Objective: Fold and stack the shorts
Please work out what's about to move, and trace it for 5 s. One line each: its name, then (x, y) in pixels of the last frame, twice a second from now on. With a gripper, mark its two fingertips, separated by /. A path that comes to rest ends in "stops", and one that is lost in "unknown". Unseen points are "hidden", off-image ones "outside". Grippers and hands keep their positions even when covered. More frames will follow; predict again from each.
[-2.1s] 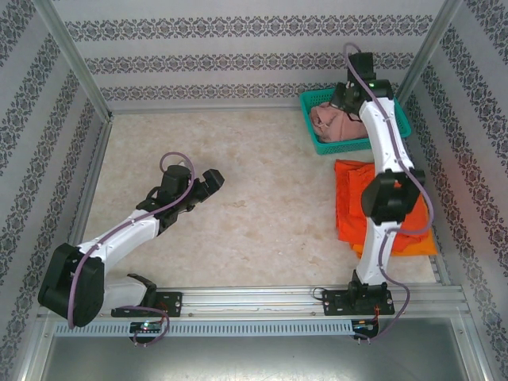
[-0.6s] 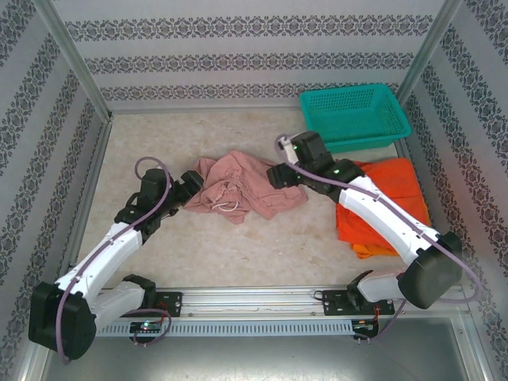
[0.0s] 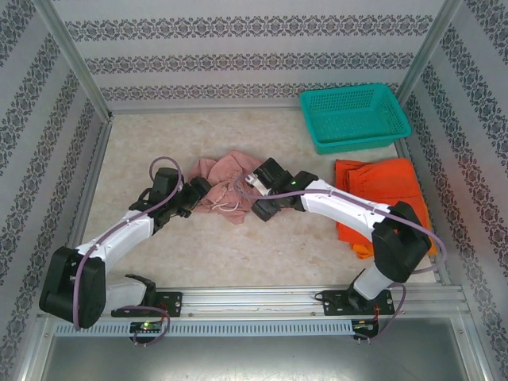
pink shorts: (243, 187) (242, 187) (236, 184) (163, 148) (131, 133) (198, 173) (219, 187) (219, 187) (218, 186) (210, 186) (211, 187)
robot's left gripper: (197, 201)/(209, 187) (209, 201)/(216, 192) (206, 179)/(206, 179) (123, 99)/(123, 99) (115, 29)/(115, 29) (234, 120)/(256, 120) (174, 124)/(201, 115) (160, 176)/(179, 160) (174, 165)/(177, 162) (158, 94)/(158, 94) (153, 128)/(170, 108)
robot's right gripper: (261, 208)/(277, 192) (266, 222)/(277, 207) (272, 211)/(272, 211) (184, 178)/(185, 178) (169, 171)/(170, 170) (275, 212)/(292, 220) (248, 187)/(272, 190) (247, 214)/(270, 215) (248, 217)/(271, 218) (253, 224)/(275, 225) (254, 184)/(277, 186)

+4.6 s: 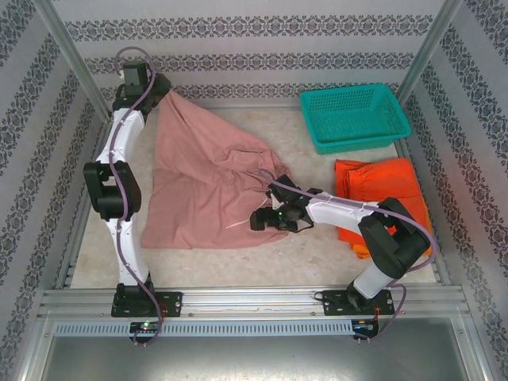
pink shorts: (207, 186) (212, 188) (217, 190) (219, 188) (218, 183) (216, 183) (215, 185) (215, 185) (215, 184) (217, 179) (218, 174)
robot's left gripper: (157, 89)/(163, 83) (153, 140)/(170, 120) (172, 213)/(190, 195) (172, 210)/(189, 192) (166, 215)/(183, 196) (160, 224)/(176, 204) (143, 219)/(161, 196) (134, 260)/(152, 234) (150, 256)/(155, 247) (149, 206)/(149, 206) (150, 201)/(150, 201)
robot's right gripper: (255, 226)/(276, 227) (255, 159)/(279, 160) (263, 155)/(278, 158) (265, 154)/(271, 156) (280, 145)/(281, 145) (296, 137)/(300, 140) (270, 139)/(286, 144) (273, 198)/(292, 192) (275, 201)/(293, 188) (280, 213)/(286, 195) (280, 217)/(278, 204)

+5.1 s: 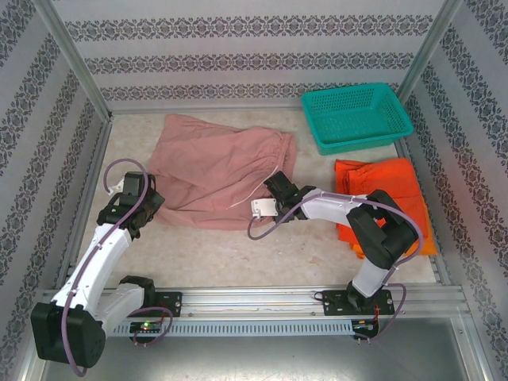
pink shorts: (217, 173) (215, 166) (206, 171) (194, 179) (209, 176) stops
robot's left gripper: (151, 201)/(151, 201) (137, 186)/(137, 186) (115, 166)/(115, 166) (130, 126)/(130, 126) (153, 129)/(166, 122) (148, 152)/(170, 134) (152, 192)/(169, 173) (196, 138)/(213, 128) (253, 183)/(258, 181) (251, 190)/(255, 189) (248, 189)/(253, 186)
robot's right gripper: (278, 212)/(277, 202) (274, 194)/(274, 193) (270, 198)/(270, 197) (276, 181)/(277, 180) (279, 171)/(293, 171) (251, 161)/(275, 163) (252, 177)/(273, 183) (277, 153)/(301, 154) (286, 174)/(305, 183) (270, 186)/(283, 195) (269, 189)/(273, 192)

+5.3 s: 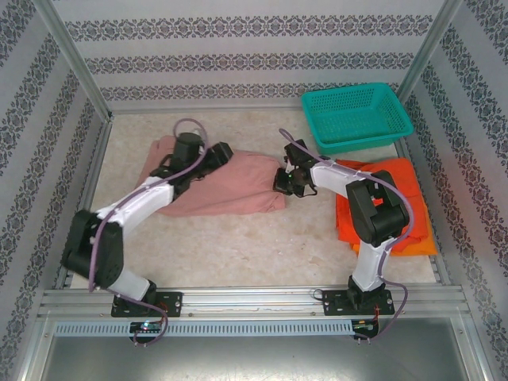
pink shorts: (210, 180) (231, 188) (254, 190) (264, 189) (237, 202) (229, 205) (231, 206) (233, 206) (234, 207) (236, 207) (230, 209)
robot's left gripper: (215, 160)/(229, 152) (170, 189)/(187, 175) (170, 192)/(187, 178) (172, 192)/(189, 178) (170, 206)/(185, 190) (168, 201)/(182, 184) (183, 192)/(196, 176) (192, 186)/(206, 171) (208, 185)/(221, 175) (215, 187)/(216, 186) (209, 167)/(209, 167)
robot's right gripper: (277, 189)/(277, 189) (299, 185)/(299, 185) (319, 167)/(320, 167) (320, 145)/(321, 145) (233, 175)/(240, 169) (213, 182)/(234, 171) (231, 194)/(253, 189) (245, 207)/(264, 211) (250, 189)/(271, 195) (258, 209)/(279, 215) (262, 205)/(282, 212)

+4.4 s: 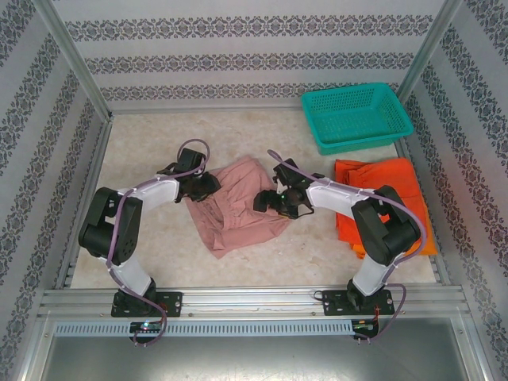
pink shorts: (237, 207) (231, 209) (226, 210) (221, 212) (223, 212) (225, 212) (225, 211) (225, 210) (225, 210) (226, 213) (228, 216)
robot's left gripper: (213, 191)/(217, 188) (214, 167)/(214, 167) (191, 199)/(195, 197) (188, 193)/(199, 184) (199, 196)/(201, 194) (194, 189)/(199, 185) (198, 196)/(205, 191) (206, 189)/(208, 188) (200, 183)/(200, 183) (187, 209)/(189, 208) (189, 193)/(202, 183)
robot's right gripper: (258, 209)/(279, 214) (262, 205)/(283, 212) (259, 210)/(280, 215) (249, 196)/(272, 195) (245, 209)/(266, 210) (247, 211)/(268, 214) (246, 211)/(268, 214) (247, 211)/(268, 214) (247, 212)/(268, 215) (246, 211)/(268, 215) (250, 193)/(275, 192)

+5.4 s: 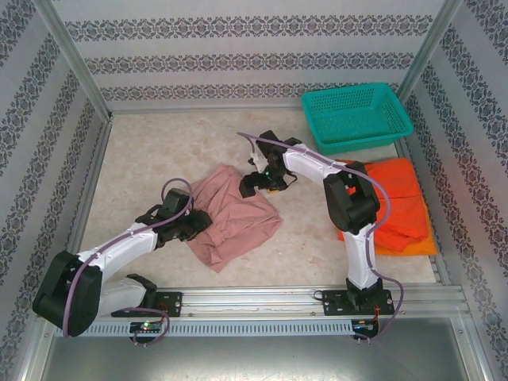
pink shorts: (229, 217) (231, 217) (238, 210) (280, 195) (335, 185) (369, 179) (371, 186) (371, 192) (371, 193) (371, 198) (371, 198)
robot's left gripper: (203, 227)/(210, 222) (204, 227)/(208, 224) (202, 221)/(213, 214) (198, 216)/(219, 203) (200, 212)/(220, 199) (200, 211)/(220, 198) (201, 209)/(221, 196) (197, 208)/(217, 195) (180, 198)/(202, 187) (146, 187)/(173, 177) (134, 194)/(162, 187)
robot's right gripper: (246, 196)/(268, 192) (244, 200)/(260, 198) (258, 201)/(258, 201) (304, 176)/(305, 175) (342, 168)/(343, 168) (385, 164)/(386, 164) (402, 175)/(403, 174) (401, 187)/(432, 182) (341, 173)/(368, 183) (333, 180)/(358, 192) (330, 184)/(355, 187)

